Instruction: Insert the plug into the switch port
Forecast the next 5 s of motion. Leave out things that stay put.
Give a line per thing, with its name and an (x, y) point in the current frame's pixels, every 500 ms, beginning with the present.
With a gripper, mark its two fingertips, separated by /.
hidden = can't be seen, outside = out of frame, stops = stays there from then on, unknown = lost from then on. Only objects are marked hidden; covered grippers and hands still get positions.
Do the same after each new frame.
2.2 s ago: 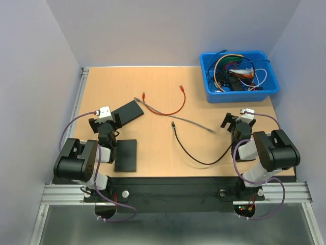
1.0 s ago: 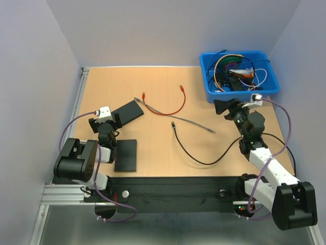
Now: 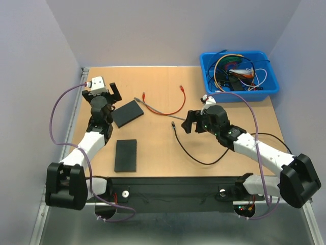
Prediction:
black network switch: (127, 113) (127, 113) (127, 113) (127, 113) (127, 113) (127, 113) (127, 113) (128, 114) (130, 115) (132, 116) (134, 117)
black network cable: (233, 146) (233, 146) (233, 146) (233, 146) (234, 147) (235, 152) (235, 152) (235, 152) (231, 150) (227, 148) (222, 146)
robot's left gripper: (95, 91)/(113, 87) (105, 105)/(120, 100) (103, 113)/(118, 105) (103, 114)/(117, 107) (103, 114)/(117, 107) (107, 118)/(119, 111) (102, 110)/(114, 102) (112, 110)/(121, 104) (121, 115)/(131, 110) (121, 109)/(131, 104) (128, 109)/(138, 106)
robot's right gripper: (181, 125)/(195, 123) (169, 128)/(181, 123) (171, 124)/(177, 121) (173, 126)/(177, 124) (175, 131)/(176, 131) (174, 142)/(175, 141) (172, 142)/(173, 141) (172, 142)/(173, 142) (168, 141)/(169, 141) (155, 133)/(155, 133) (148, 132)/(148, 131)

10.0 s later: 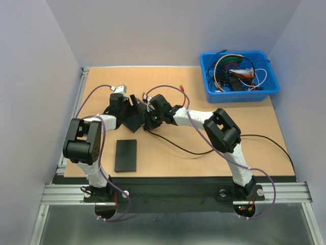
black network switch: (135, 117) (136, 116) (137, 115) (139, 114) (141, 113) (148, 114) (152, 116) (156, 119) (160, 120) (169, 118) (169, 117)
black network cable: (220, 145) (220, 145) (220, 145) (220, 146) (221, 146) (225, 147) (226, 147) (230, 146) (232, 147) (236, 148) (236, 148)
red network cable: (166, 104) (166, 104) (167, 103) (168, 103) (170, 102) (173, 100) (174, 99) (175, 99) (175, 98) (175, 97) (176, 95)
gray network cable: (174, 116) (174, 116) (175, 116) (175, 115) (176, 114) (178, 113) (179, 112) (179, 111) (179, 111) (179, 110) (180, 108)
robot's left gripper: (129, 111)/(141, 108) (129, 110)/(140, 108) (130, 109)/(141, 107) (131, 108)/(142, 106) (134, 107)/(145, 105) (142, 110)/(153, 108) (145, 111)/(156, 110) (150, 113)/(161, 113) (155, 115)/(165, 115) (168, 126)/(176, 126) (169, 130)/(176, 128)
robot's right gripper: (145, 128)/(146, 128) (144, 127)/(145, 127) (144, 126)/(145, 126) (146, 125)/(146, 125) (147, 125)/(148, 125) (154, 126)/(155, 126) (156, 129)/(157, 129) (161, 129)/(162, 129) (164, 132)/(165, 132) (168, 131)/(169, 131) (171, 130)/(172, 129)

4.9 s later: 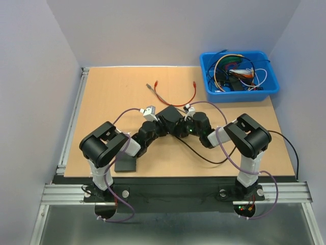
robot's left gripper: (168, 128)/(175, 126) (168, 139)/(178, 137) (171, 132)/(182, 131) (165, 147)/(176, 147) (168, 145)/(179, 144) (168, 139)/(179, 139) (171, 136)/(182, 135) (169, 129)/(182, 128) (155, 119)/(171, 121) (158, 108)/(172, 113) (178, 106)/(190, 114)
robot's right gripper: (170, 129)/(170, 129) (170, 131)/(176, 129) (179, 123)/(193, 121) (202, 102)/(219, 106) (205, 100)/(221, 105) (202, 104)/(218, 109) (201, 105)/(217, 109) (200, 105)/(216, 109) (199, 105)/(215, 109) (197, 107)/(213, 111) (198, 108)/(214, 112)

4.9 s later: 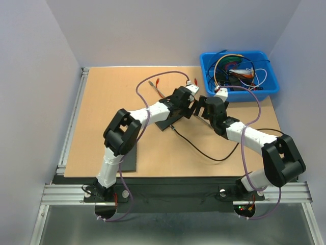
black network switch: (168, 117) (168, 117) (127, 109) (122, 111) (126, 114) stops
black network cable: (235, 145) (235, 145) (214, 135) (212, 137) (215, 141) (215, 141) (215, 141) (216, 139) (217, 134) (218, 121) (172, 106)
robot's left gripper: (176, 105)/(189, 112) (171, 108)/(183, 115) (122, 101)/(135, 100) (110, 89)/(124, 85) (119, 116)/(133, 113) (136, 118)/(150, 117) (142, 121)/(156, 121) (141, 122)/(155, 122) (140, 122)/(155, 122) (140, 121)/(154, 121) (126, 118)/(140, 115)
robot's right gripper: (197, 107)/(213, 111) (197, 109)/(213, 113) (195, 112)/(211, 115) (193, 114)/(208, 117) (187, 115)/(202, 116) (195, 110)/(210, 114) (223, 126)/(235, 138) (229, 126)/(238, 140) (232, 132)/(232, 132) (230, 106)/(230, 106) (164, 89)/(164, 89)

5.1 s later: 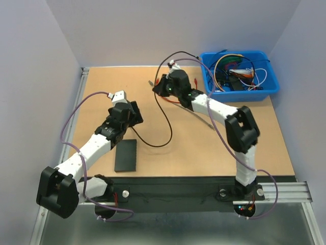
black network switch: (124, 113) (124, 113) (124, 113) (124, 113) (123, 113) (119, 96) stops
black network cable: (160, 104) (151, 103) (151, 103) (151, 103) (151, 103) (144, 97) stops
robot's left gripper: (125, 118)/(139, 115) (123, 122)/(137, 117) (122, 124)/(135, 118) (116, 131)/(127, 124) (116, 127)/(126, 119) (109, 108)/(117, 99) (101, 103)/(108, 94) (105, 113)/(115, 105) (106, 121)/(116, 114) stops
robot's right gripper: (154, 89)/(154, 89) (134, 102)/(137, 102) (135, 101)/(146, 98) (144, 108)/(150, 106) (134, 116)/(140, 115) (122, 101)/(131, 99) (132, 90)/(143, 87) (154, 79)/(166, 77) (157, 89)/(168, 87) (155, 90)/(165, 88) (154, 92)/(162, 90)

